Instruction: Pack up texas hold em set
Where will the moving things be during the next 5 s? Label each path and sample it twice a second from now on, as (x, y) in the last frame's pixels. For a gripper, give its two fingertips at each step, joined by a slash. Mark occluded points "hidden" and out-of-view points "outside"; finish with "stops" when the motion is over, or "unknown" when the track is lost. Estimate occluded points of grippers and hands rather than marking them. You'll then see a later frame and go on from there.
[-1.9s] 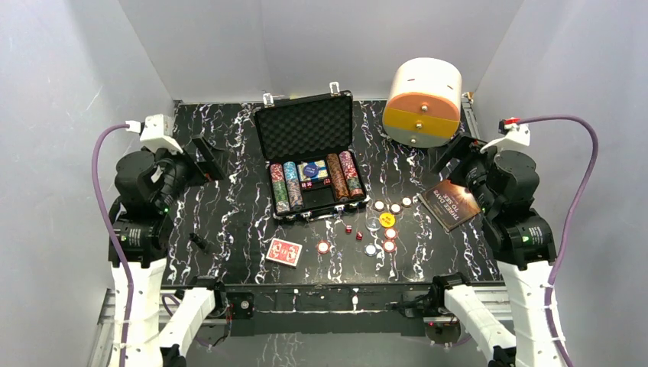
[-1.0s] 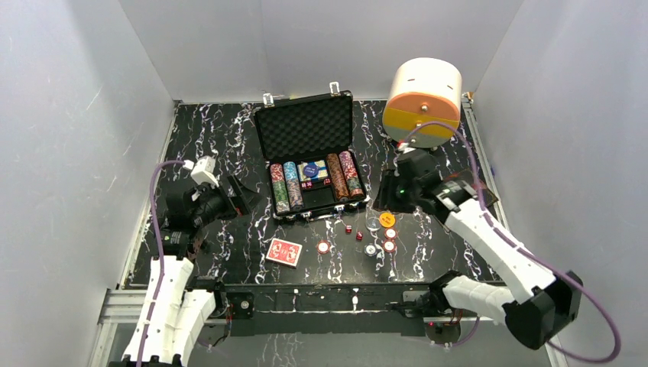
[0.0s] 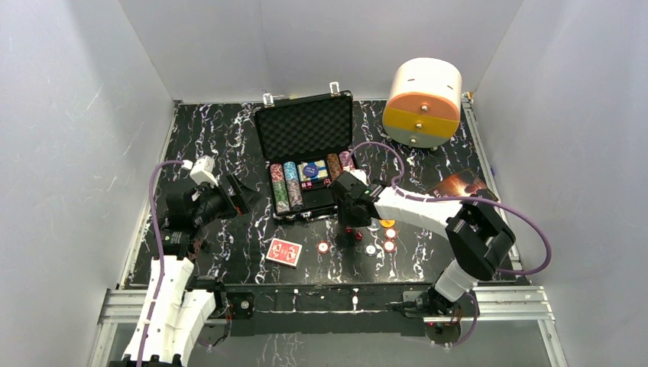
red die: (348, 230) (348, 230) (348, 227) hidden hidden hidden hidden hidden hidden hidden (316, 183)
robot's right gripper: (343, 225)/(356, 224) (345, 226)/(354, 226) (346, 227)/(352, 227) (330, 199)/(336, 198) (317, 189)/(323, 188) (316, 183)/(322, 182) (316, 183)/(321, 182) (315, 184)/(322, 182) (313, 184)/(323, 182) (308, 178)/(323, 175) (303, 179)/(321, 177)

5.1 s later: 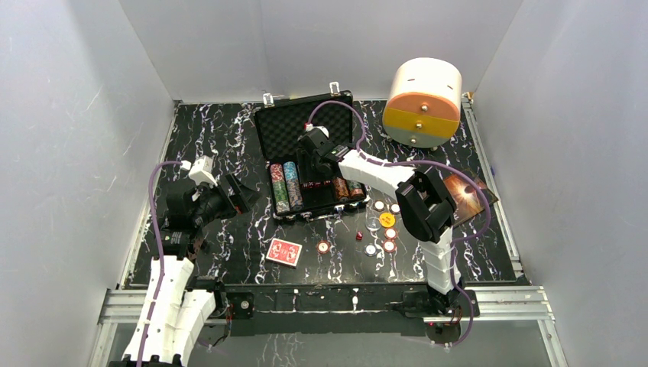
robot's right gripper: (303, 179)/(321, 177) (301, 183)/(321, 181) (299, 184)/(323, 182) (295, 183)/(319, 182) (294, 184)/(319, 183) (293, 184)/(317, 183) (296, 181)/(320, 180) (320, 175)/(331, 175) (350, 218)/(371, 218) (351, 228)/(365, 230) (354, 230)/(366, 232)

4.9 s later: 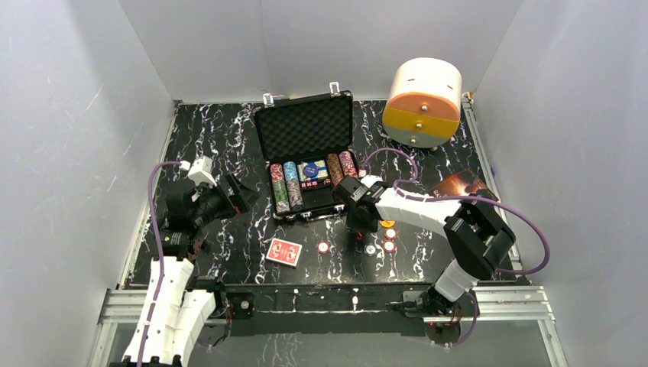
red die: (358, 236) (358, 236) (342, 209) (329, 188) (325, 185) (321, 182) (321, 182) (321, 182) hidden hidden hidden
robot's right gripper: (353, 228)/(366, 230) (357, 231)/(363, 232) (351, 220)/(357, 221) (327, 183)/(333, 183) (318, 179)/(324, 179) (320, 179)/(325, 179) (320, 178)/(325, 177) (318, 178)/(326, 177) (317, 177)/(326, 176) (311, 176)/(323, 171) (322, 192)/(326, 179)

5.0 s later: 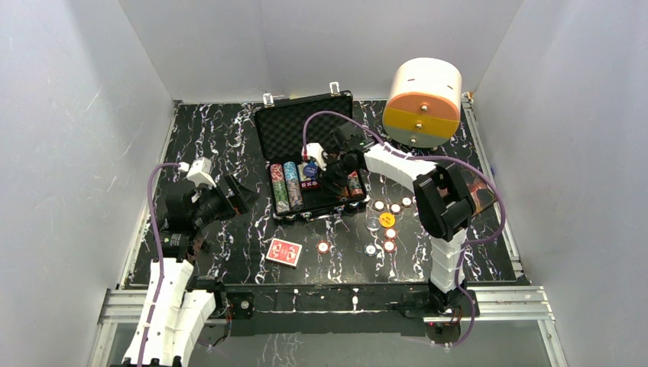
robot's right gripper: (323, 196)/(325, 182) (320, 191)/(319, 175) (320, 193)/(319, 177) (320, 193)/(319, 178) (320, 194)/(318, 179) (318, 193)/(317, 177) (318, 176)/(318, 171) stops

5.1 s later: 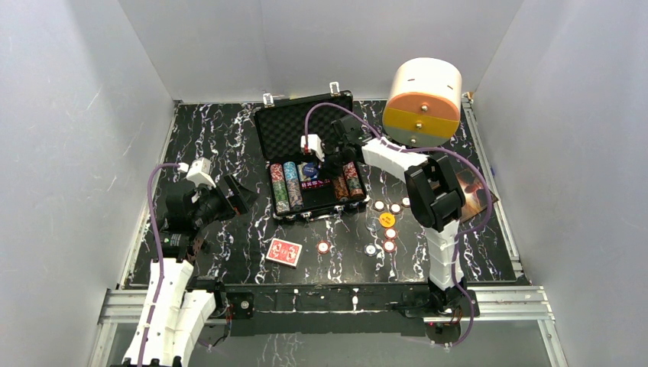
robot's left gripper: (237, 201)/(258, 194) (237, 201)/(258, 194) (237, 201)/(258, 194) (237, 201)/(258, 194) (237, 201)/(258, 194) (237, 201)/(258, 194) (237, 201)/(258, 194) (237, 201)/(258, 195) (227, 201)/(250, 192) (191, 175)/(218, 161) (174, 189)/(202, 169)
robot's right gripper: (318, 178)/(318, 172) (319, 183)/(319, 177) (321, 184)/(321, 178) (319, 184)/(319, 178) (318, 182)/(318, 174) (317, 179)/(318, 175) (318, 181)/(319, 176) (315, 179)/(316, 172) (306, 177)/(311, 160) (274, 236)/(282, 212) (285, 267)/(296, 242)

